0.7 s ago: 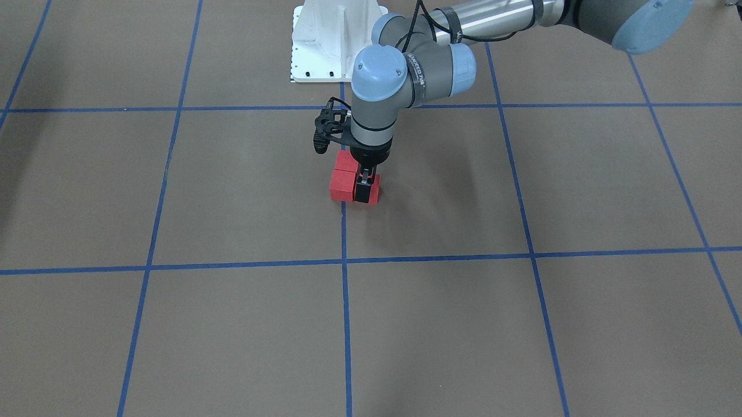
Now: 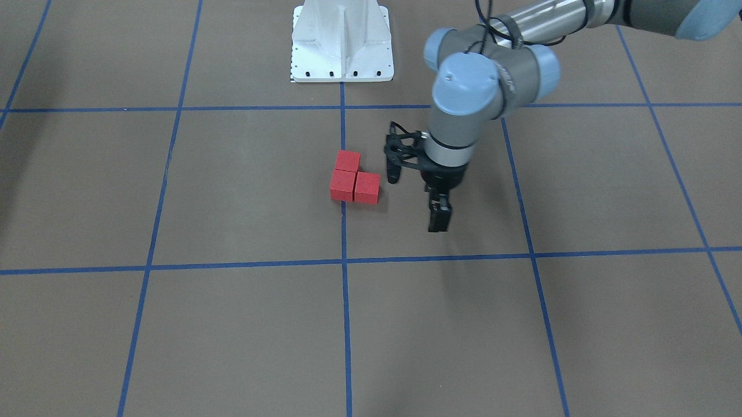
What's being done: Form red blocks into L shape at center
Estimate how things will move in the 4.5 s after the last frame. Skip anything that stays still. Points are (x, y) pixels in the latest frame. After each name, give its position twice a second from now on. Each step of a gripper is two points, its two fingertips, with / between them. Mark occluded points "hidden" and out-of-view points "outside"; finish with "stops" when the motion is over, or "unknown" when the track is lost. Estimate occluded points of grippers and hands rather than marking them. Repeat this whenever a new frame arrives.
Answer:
robot's left gripper: (457, 240)/(451, 203) (649, 256)/(615, 219) outside outside outside outside stops

